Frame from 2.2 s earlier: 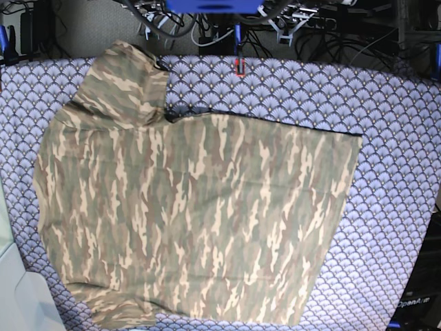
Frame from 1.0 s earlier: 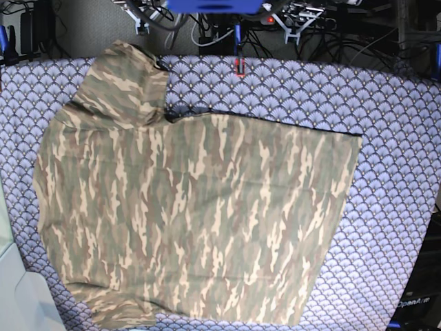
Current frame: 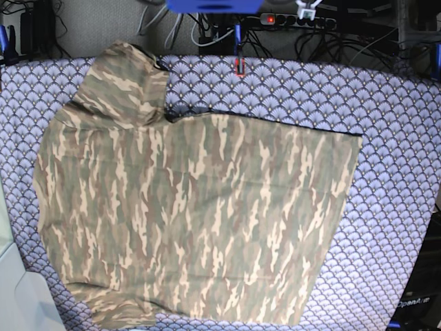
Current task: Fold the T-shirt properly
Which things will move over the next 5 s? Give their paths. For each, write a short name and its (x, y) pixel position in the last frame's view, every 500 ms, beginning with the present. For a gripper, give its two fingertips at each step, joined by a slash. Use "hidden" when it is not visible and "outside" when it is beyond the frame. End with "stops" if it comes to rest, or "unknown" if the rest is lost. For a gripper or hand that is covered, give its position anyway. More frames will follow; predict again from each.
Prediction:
left gripper: outside outside outside outside (83, 3)/(89, 3) (74, 54)/(81, 54) (83, 87)/(98, 89) (91, 89)/(105, 92) (97, 83)/(107, 86) (104, 75)/(112, 78) (108, 71)/(114, 73)
right gripper: (300, 18)/(311, 20) outside outside outside (329, 8)/(337, 9) (335, 52)/(344, 49) (337, 74)/(354, 76) (350, 91)/(369, 93) (367, 108)/(385, 110) (374, 115)/(391, 117) (367, 125)/(390, 123)

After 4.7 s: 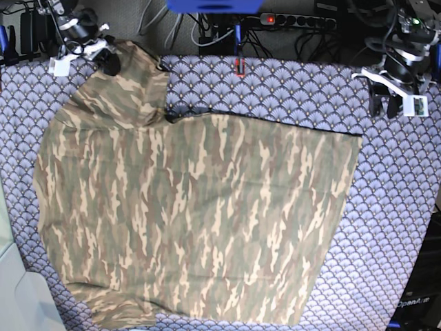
camouflage T-shirt: (183, 203) (183, 203) (183, 203) (183, 203) (182, 203) (184, 207) (183, 219) (182, 237) (182, 241) stops
left gripper: (107, 72)/(114, 74) (108, 71)/(114, 73) (108, 71)/(114, 72) (108, 71)/(114, 72) (107, 75)/(112, 76) (87, 111)/(93, 112) (74, 161)/(80, 162) (61, 210)/(67, 212) (71, 232)/(77, 232) (67, 242)/(73, 241) (80, 239)/(87, 233)
right gripper: (374, 115)/(391, 117) (362, 131)/(389, 127) (350, 148)/(374, 139) (351, 150)/(363, 146) (346, 145)/(352, 144) (352, 154)/(357, 153) (350, 183)/(355, 182) (340, 213)/(345, 214) (324, 241)/(329, 243) (324, 259)/(329, 260) (323, 248)/(330, 259)

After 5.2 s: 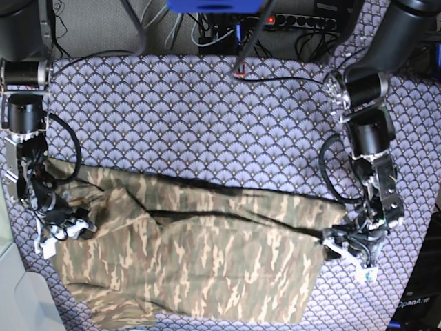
left gripper: (85, 237)/(92, 230) (50, 218)/(59, 214) (34, 173)/(41, 168) (35, 156)/(43, 152) (43, 164)/(51, 160) (46, 173)/(54, 169) (49, 177)/(56, 173) (50, 178)/(58, 174) (50, 176)/(56, 172) (42, 167)/(48, 164) (33, 162)/(40, 158)
right gripper: (322, 243)/(331, 259) (322, 218)/(327, 238) (322, 192)/(330, 210) (335, 189)/(341, 206) (326, 192)/(333, 209) (324, 197)/(331, 214) (324, 197)/(332, 214) (325, 197)/(332, 215) (325, 197)/(332, 215) (318, 197)/(325, 216) (314, 196)/(320, 216)

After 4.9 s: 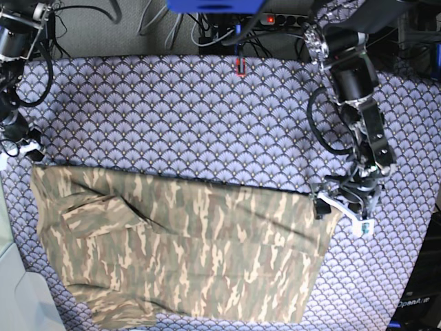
left gripper: (35, 161)/(42, 157) (27, 166)/(34, 162) (29, 172)/(37, 167) (37, 181)/(45, 174) (29, 183)/(37, 178) (35, 180)/(42, 175) (41, 177)/(48, 172) (43, 175)/(50, 172) (47, 174)/(54, 171) stops
right gripper: (314, 197)/(320, 217) (316, 196)/(323, 215) (316, 196)/(323, 215) (317, 196)/(324, 215) (318, 196)/(325, 215) (317, 196)/(324, 215) (317, 196)/(324, 215) (312, 197)/(319, 217) (305, 202)/(311, 223) (313, 200)/(319, 217) (311, 204)/(316, 220)

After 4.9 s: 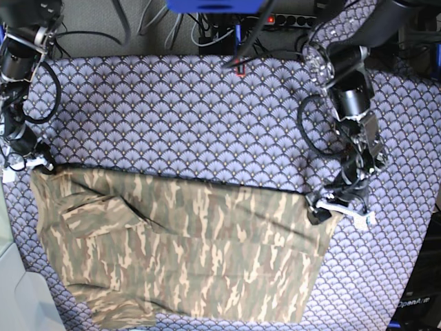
camouflage T-shirt: (177, 242) (177, 242) (179, 241) (181, 240) (182, 240) (182, 240) (183, 241) (181, 234) (192, 213) (193, 208) (193, 209)
left gripper: (48, 174)/(54, 171) (44, 170)/(51, 167) (36, 165)/(43, 161) (28, 160)/(35, 156) (32, 167)/(39, 163) (39, 178)/(47, 173) (45, 188)/(54, 183) (37, 158)/(44, 156) (29, 136)/(35, 134) (41, 108)/(49, 105) (48, 122)/(55, 118)
right gripper: (310, 203)/(315, 222) (317, 207)/(321, 214) (320, 203)/(324, 210) (323, 200)/(327, 207) (323, 199)/(328, 206) (323, 199)/(328, 206) (323, 199)/(328, 206) (321, 187)/(326, 194) (342, 168)/(348, 173) (340, 148)/(345, 154) (340, 154)/(346, 160)

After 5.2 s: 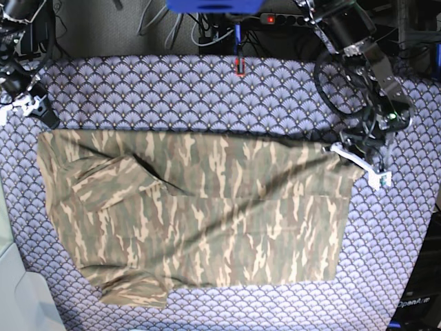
left gripper: (50, 127)/(58, 123) (46, 140)/(54, 136) (40, 129)/(47, 125) (36, 119)/(43, 115) (37, 122)/(45, 119) (47, 134)/(54, 130) (50, 148)/(57, 144) (51, 153)/(59, 149) (71, 170)/(78, 165) (77, 161)/(84, 156) (74, 154)/(81, 150)
right gripper: (340, 157)/(346, 162) (340, 157)/(346, 162) (340, 155)/(346, 161) (340, 154)/(346, 160) (340, 154)/(346, 160) (332, 160)/(338, 167) (333, 152)/(338, 159) (334, 154)/(339, 161) (334, 157)/(339, 164) (334, 155)/(340, 162) (340, 155)/(345, 162)

